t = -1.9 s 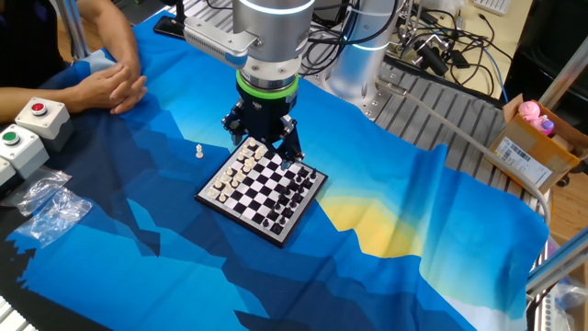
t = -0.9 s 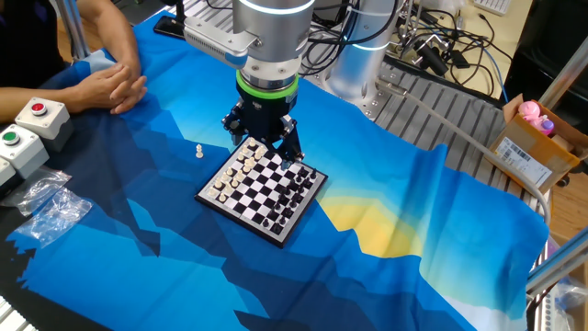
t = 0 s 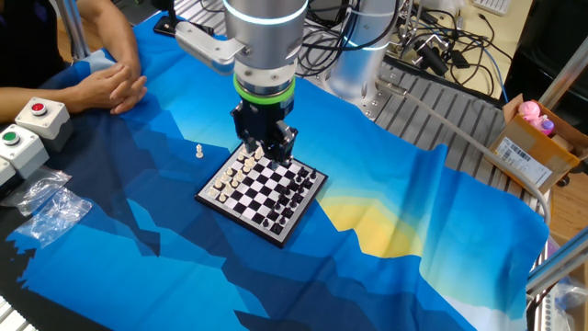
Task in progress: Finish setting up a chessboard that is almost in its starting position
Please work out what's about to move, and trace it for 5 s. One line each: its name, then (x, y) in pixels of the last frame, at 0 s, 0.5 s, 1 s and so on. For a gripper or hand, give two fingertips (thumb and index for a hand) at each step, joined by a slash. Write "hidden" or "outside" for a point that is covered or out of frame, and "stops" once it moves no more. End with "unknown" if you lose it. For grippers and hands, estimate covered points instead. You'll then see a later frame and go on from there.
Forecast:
gripper: (278, 165)/(252, 149) (268, 159)/(262, 155) (265, 158)/(265, 158) (249, 156)/(247, 155) (234, 153)/(226, 149) (230, 158)/(219, 151) (229, 157)/(221, 152) (229, 157)/(221, 152) (227, 156)/(212, 146) stops

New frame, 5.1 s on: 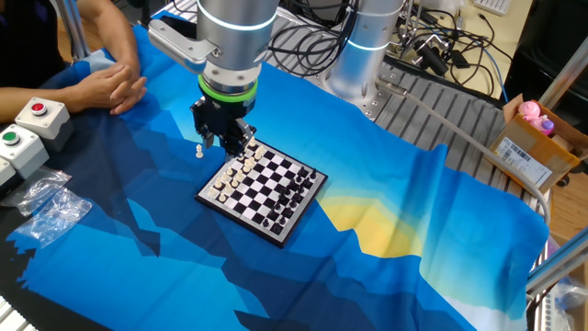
gripper: (227, 157)/(212, 147) (227, 157)/(212, 147) (242, 136)/(232, 130) (235, 137)/(235, 137) (218, 144)/(205, 136) (207, 143)/(191, 134) stops

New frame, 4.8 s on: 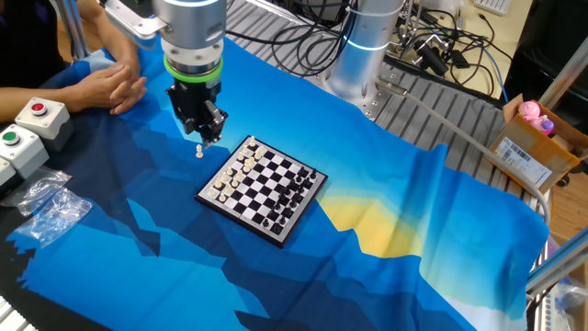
gripper: (206, 144)/(192, 133) (204, 147)/(186, 128) (193, 136)/(175, 118) (194, 132)/(176, 116) (193, 136)/(179, 124) (193, 136)/(180, 124) (193, 136)/(180, 124) (193, 136)/(180, 124) (195, 136)/(181, 124) (206, 144)/(194, 134) (205, 150)/(187, 136)

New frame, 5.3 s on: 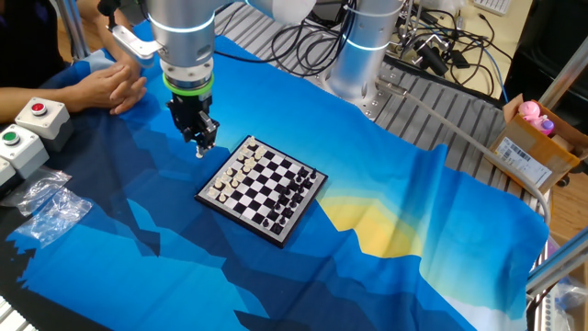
white chess piece: (199, 151) (199, 151) (199, 151) (199, 151) (203, 149) (208, 145) (218, 137) (221, 143) stops
chessboard with pieces: (263, 189) (263, 189) (263, 189) (263, 189) (263, 189) (263, 189) (263, 189) (265, 191) (275, 197) (287, 206) (293, 211)
hand on the left: (122, 65)/(130, 73) (122, 65)/(130, 73) (122, 65)/(130, 73) (122, 65)/(130, 73) (122, 65)/(130, 73) (123, 68)/(133, 77) (128, 81)/(144, 93) (129, 83)/(141, 93) stops
hand on the right: (117, 75)/(110, 97) (117, 75)/(110, 97) (117, 75)/(110, 97) (117, 75)/(110, 97) (117, 75)/(111, 98) (119, 78)/(120, 100) (142, 102)/(167, 117) (185, 147)/(212, 155) (197, 161)/(228, 168) (198, 159)/(227, 166) (177, 140)/(202, 145)
gripper: (203, 152)/(188, 141) (202, 153)/(191, 143) (203, 153)/(191, 144) (202, 153)/(192, 146) (202, 150)/(200, 148) (211, 135)/(208, 133) (222, 135)/(220, 133) (219, 144)/(216, 142) stops

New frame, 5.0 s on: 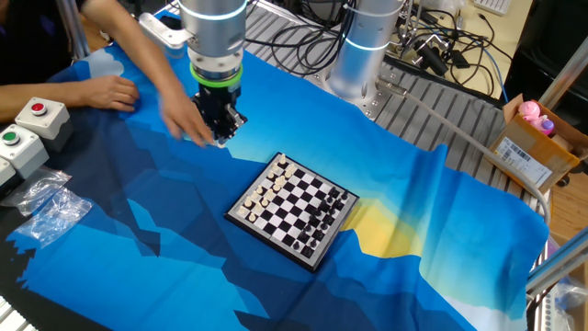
white chess piece: (221, 141) (223, 143) (235, 148) (253, 158) (261, 168) (264, 176) (266, 180) stops
hand on the right: (177, 140)/(202, 145) (150, 117)/(169, 125) (146, 114)/(160, 122) stops
gripper: (222, 141)/(219, 139) (222, 141)/(219, 140) (240, 150)/(237, 149) (260, 163)/(257, 161) (264, 170)/(261, 168) (265, 176)/(263, 174) (269, 177)/(267, 176) stops

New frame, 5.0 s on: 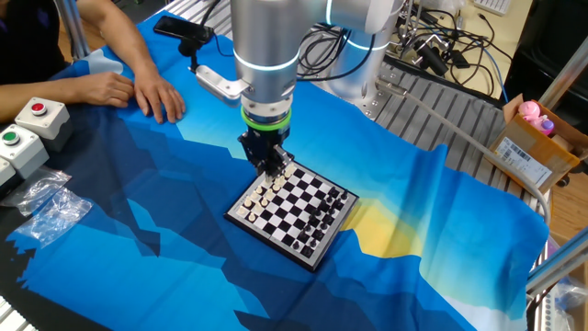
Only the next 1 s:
gripper: (270, 179)/(264, 174) (272, 166)/(265, 161) (263, 143)/(263, 143)

